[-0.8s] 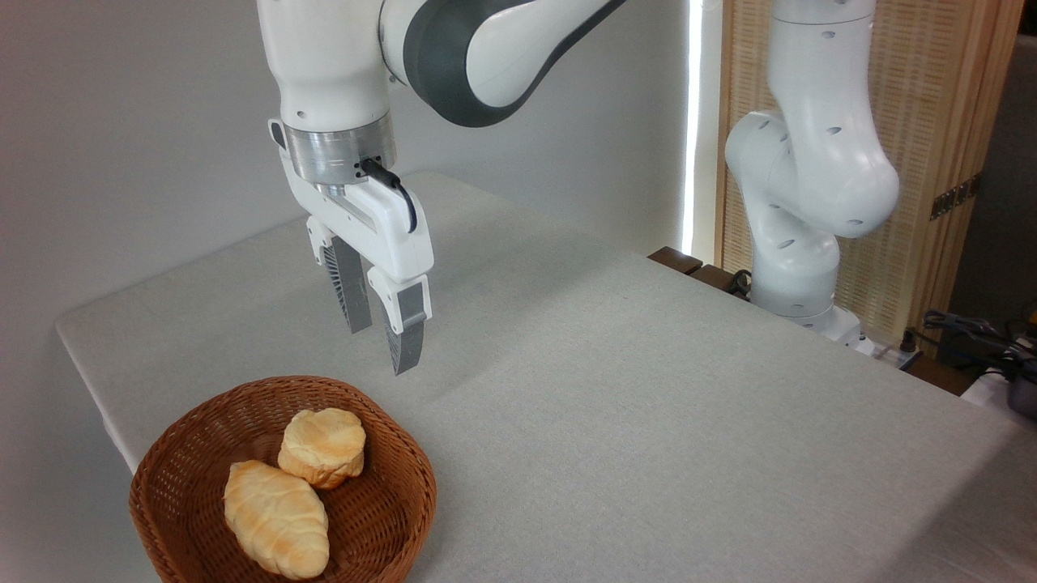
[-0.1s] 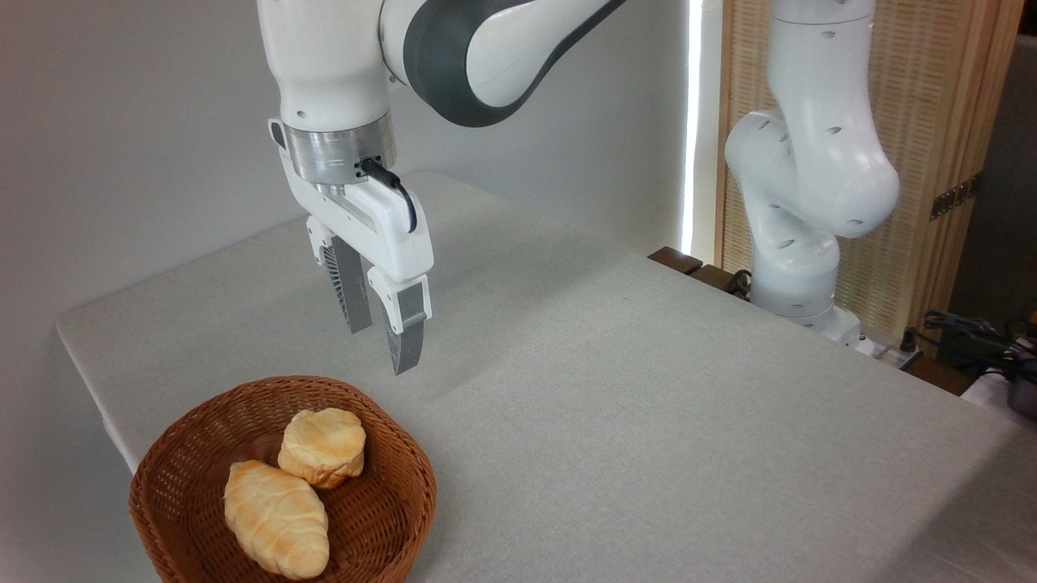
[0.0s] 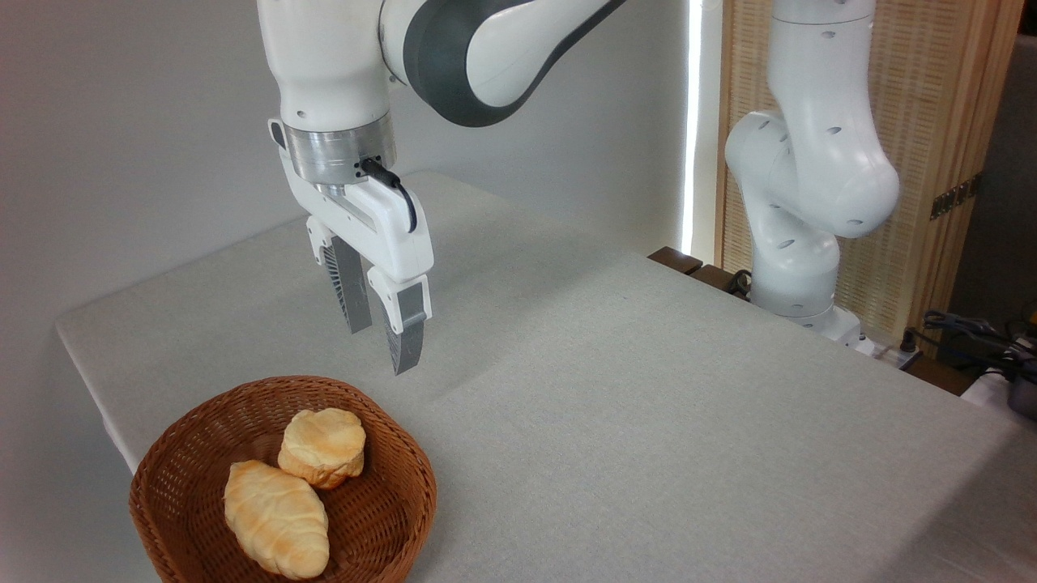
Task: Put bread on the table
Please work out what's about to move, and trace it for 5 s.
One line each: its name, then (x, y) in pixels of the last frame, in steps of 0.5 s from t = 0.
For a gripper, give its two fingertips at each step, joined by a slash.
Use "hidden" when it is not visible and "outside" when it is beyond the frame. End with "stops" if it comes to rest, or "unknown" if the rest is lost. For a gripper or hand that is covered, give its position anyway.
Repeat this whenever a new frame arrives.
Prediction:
robot gripper: (361, 329)/(403, 371) (361, 329)/(403, 371) (361, 329)/(403, 371) (361, 329)/(403, 371) (361, 329)/(403, 371) (361, 328)/(403, 371) (350, 327)/(392, 371) (301, 355)/(343, 403) (301, 428)/(347, 476) (301, 428)/(340, 473) (302, 428)/(334, 465)

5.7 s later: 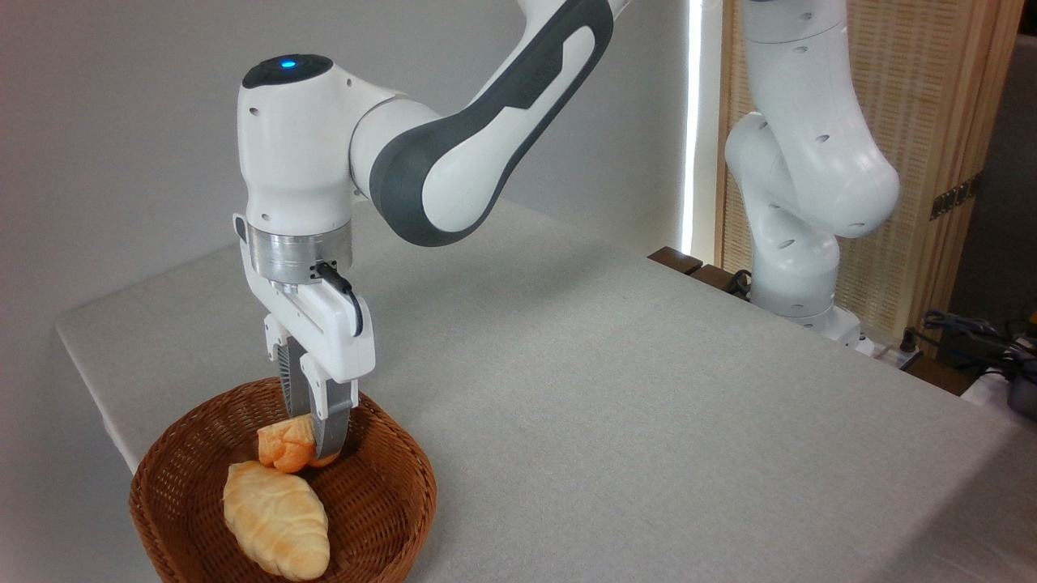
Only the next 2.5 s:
round bread roll: (300, 441) (290, 434) (355, 383) (408, 345) (413, 359) (418, 374)
robot gripper: (303, 428)/(326, 455) (293, 419)/(316, 449) (355, 367)/(381, 394) (402, 326)/(432, 351) (389, 326)/(426, 358) (376, 327)/(421, 364)

